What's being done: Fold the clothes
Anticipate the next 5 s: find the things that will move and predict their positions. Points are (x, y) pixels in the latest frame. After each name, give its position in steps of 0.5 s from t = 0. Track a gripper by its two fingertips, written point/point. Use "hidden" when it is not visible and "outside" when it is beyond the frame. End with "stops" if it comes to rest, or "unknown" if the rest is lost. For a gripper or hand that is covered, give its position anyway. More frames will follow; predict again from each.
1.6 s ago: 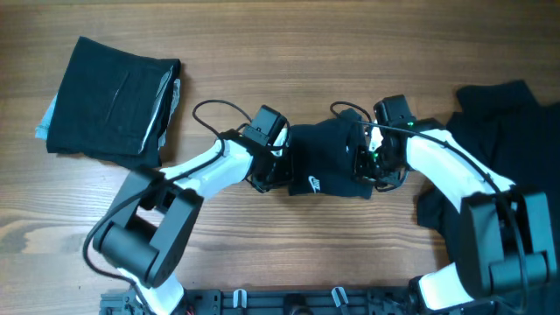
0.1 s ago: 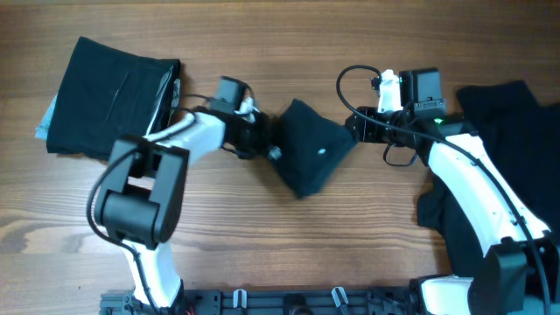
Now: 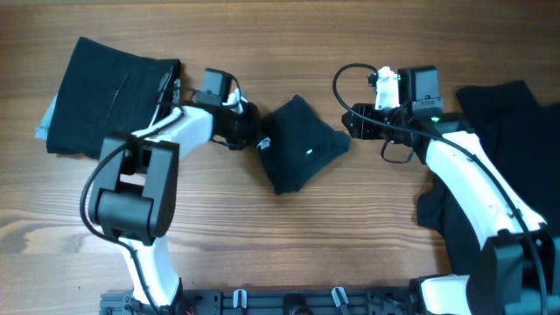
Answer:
folded black garment with white logo: (300, 144) (298, 144) (296, 144) (298, 141) (298, 143) (299, 143) (300, 143) (302, 144) (191, 103) (117, 98) (113, 101)
robot's left gripper: (273, 134)/(274, 134) (247, 145)/(269, 133) (260, 165)/(280, 147) (288, 158)/(291, 155) (275, 159)/(290, 148) (281, 150)/(295, 137) (287, 161)/(301, 146) (295, 155)/(296, 155) (184, 99)/(185, 98) (106, 111)/(116, 96) (57, 103)/(60, 100)
robot's right gripper: (343, 119)/(360, 119) (320, 156)/(326, 158) (320, 158)/(325, 160) (320, 159)/(325, 160) (319, 140)/(319, 140) (319, 152)/(320, 152) (319, 152)/(320, 152) (323, 162)/(324, 162) (343, 127)/(344, 127) stops

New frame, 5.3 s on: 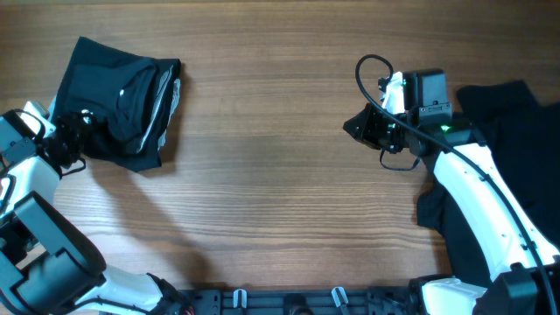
robot's left gripper: (83, 133)/(94, 116) (77, 111)/(77, 111) (64, 134)/(76, 114) (133, 104)/(138, 101) (134, 113)/(178, 114) (121, 157)/(177, 161) stops
robot's right gripper: (345, 126)/(347, 127) (346, 128)/(347, 129) (347, 127)/(350, 129) (350, 125)/(354, 127) (380, 72)/(403, 64) (385, 120)/(430, 106) (397, 129)/(454, 106) (385, 172)/(434, 156) (376, 172)/(422, 157) stops

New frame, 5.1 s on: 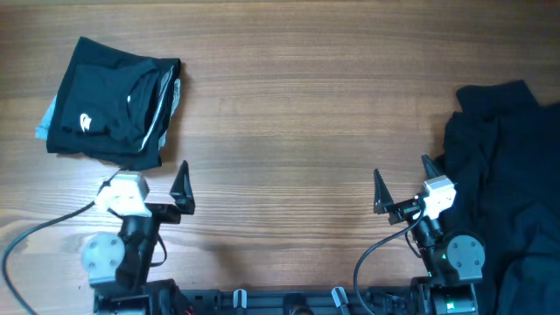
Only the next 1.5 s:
robot's left gripper: (134, 160)/(184, 163) (145, 165)/(192, 169) stops

